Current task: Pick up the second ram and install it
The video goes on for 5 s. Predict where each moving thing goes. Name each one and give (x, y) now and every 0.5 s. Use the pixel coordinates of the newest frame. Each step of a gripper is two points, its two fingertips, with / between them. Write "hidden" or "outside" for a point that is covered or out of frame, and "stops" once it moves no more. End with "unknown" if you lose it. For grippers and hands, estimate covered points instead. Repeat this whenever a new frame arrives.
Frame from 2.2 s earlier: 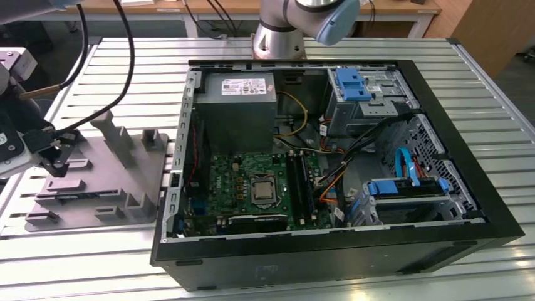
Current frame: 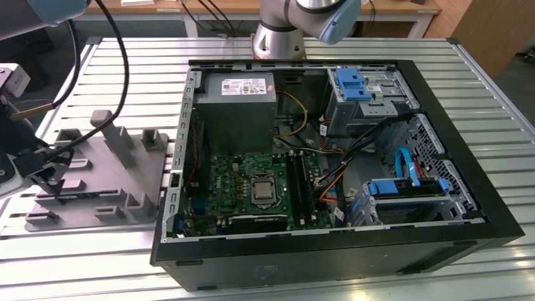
gripper: (61, 193)/(61, 193) (60, 197)/(60, 197) (59, 201)/(59, 201) (62, 203)/(62, 203) (68, 202)/(68, 202) (73, 201)/(73, 201) (76, 201)/(76, 201) (80, 200)/(80, 200) stops

